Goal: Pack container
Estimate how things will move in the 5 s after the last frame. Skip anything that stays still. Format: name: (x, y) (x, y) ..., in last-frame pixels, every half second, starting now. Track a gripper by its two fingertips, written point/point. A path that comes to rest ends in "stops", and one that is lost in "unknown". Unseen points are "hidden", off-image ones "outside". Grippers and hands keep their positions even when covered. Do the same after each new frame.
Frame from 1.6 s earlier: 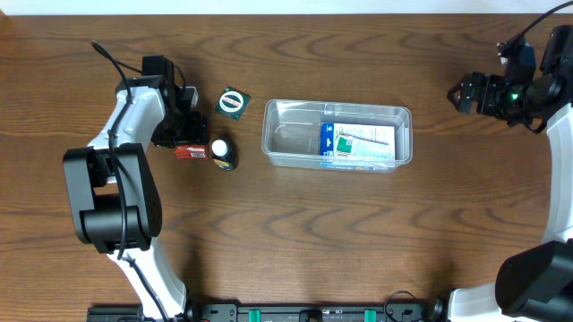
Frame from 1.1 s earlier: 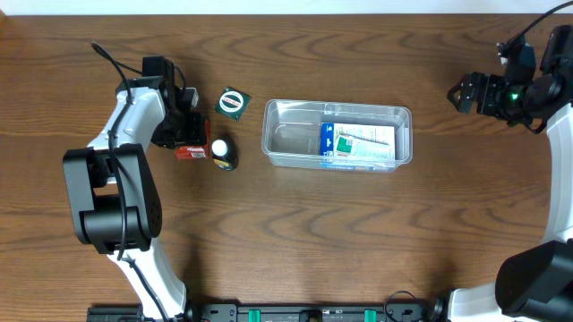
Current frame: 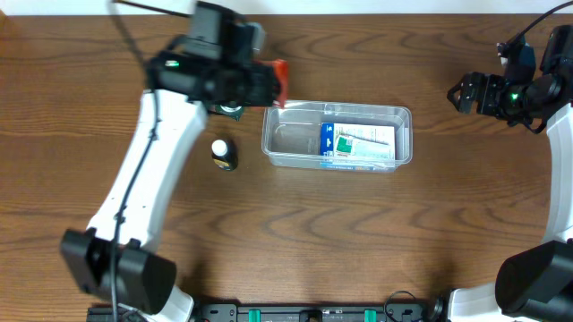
red medicine box: (269, 84) (284, 105) (298, 125) (304, 134) (304, 135) (305, 136) (305, 137) (305, 140) stops
robot's left gripper: (255, 89)/(279, 89) (291, 113)/(314, 114) (290, 131)/(312, 131) (291, 136)/(316, 137) (292, 134)/(318, 135) (303, 134)/(329, 136) (293, 137)/(319, 142) (277, 145)/(304, 149) (285, 151)/(313, 155) (284, 122)/(321, 128) (191, 65)/(236, 65)

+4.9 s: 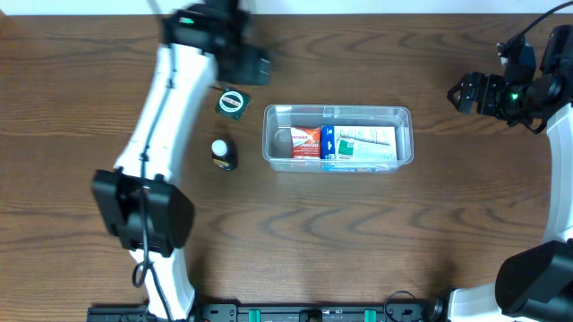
dark green box with round white logo: (233, 103) (233, 103) (233, 103) (233, 103) (233, 104) (232, 106) (231, 106) (231, 91) hidden (311, 131) (311, 136)
robot's left gripper: (213, 71)/(257, 72) (185, 65)/(228, 70) (199, 95)/(236, 102) (216, 100)/(250, 112) (217, 102)/(249, 114) (222, 107)/(242, 113) (217, 112)/(240, 114) (221, 99)/(247, 99) (295, 123)/(321, 127) (296, 133)/(321, 135) (297, 138)/(321, 140)

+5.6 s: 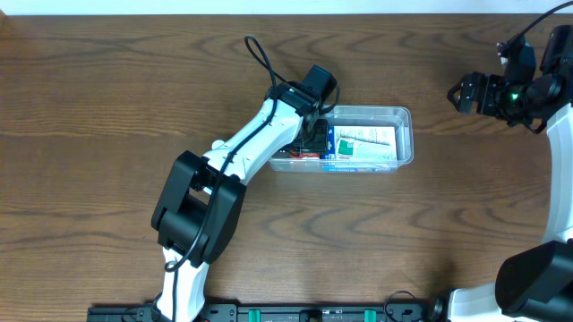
small dark bottle with white cap: (224, 154) (224, 154) hidden hidden hidden (224, 154) (227, 154) (228, 155) (231, 130) (254, 121) (272, 128)
robot's left gripper: (294, 145)/(321, 146) (295, 143)/(328, 145) (297, 132)/(332, 134) (216, 130)/(256, 127) (199, 147)/(235, 139) (208, 155)/(242, 147) (218, 152)/(233, 149) (218, 153)/(228, 151) (220, 123)/(231, 123) (258, 111)/(267, 118) (262, 113)/(269, 121)

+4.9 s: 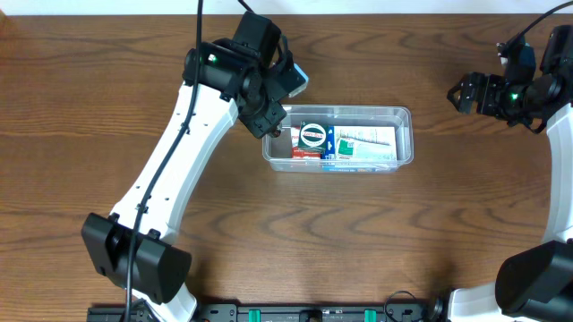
small dark bottle with white cap: (270, 125) (278, 137) (281, 143) stops
robot's left gripper: (262, 112)/(269, 121) (272, 122)/(277, 131) (278, 131)/(282, 139) (277, 130)/(282, 140) (276, 129)/(283, 143) (275, 125)/(285, 146) (242, 93)/(277, 131) (190, 131)/(245, 155) (177, 163)/(235, 180) (172, 193)/(229, 204) (168, 184)/(224, 191)

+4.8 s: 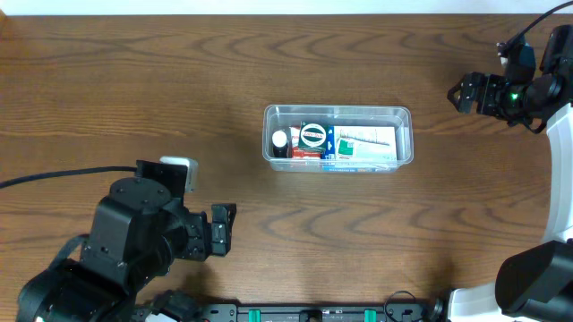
robot's left gripper: (178, 201)/(233, 206) (158, 199)/(216, 224) (159, 214)/(214, 243) (141, 180)/(200, 191) (154, 169)/(206, 174) (157, 179)/(205, 181) stops
robot's right gripper: (450, 95)/(491, 104) (450, 95)/(491, 104) (450, 95)/(491, 104) (450, 95)/(491, 104) (450, 95)/(491, 104) (450, 95)/(491, 104) (450, 95)/(491, 104) (450, 95)/(491, 104) (450, 94)/(492, 104) (439, 106)/(499, 95) (441, 161)/(506, 147)

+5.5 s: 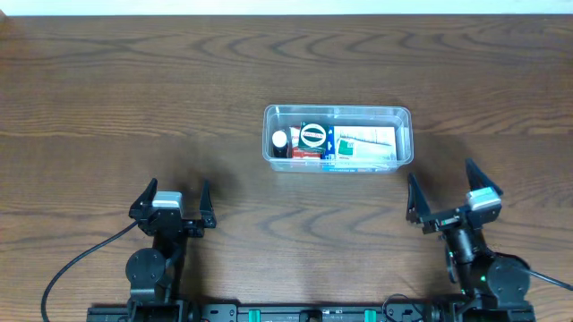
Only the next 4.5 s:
robot's right gripper: (412, 177)/(464, 164) (412, 179)/(458, 176) stops

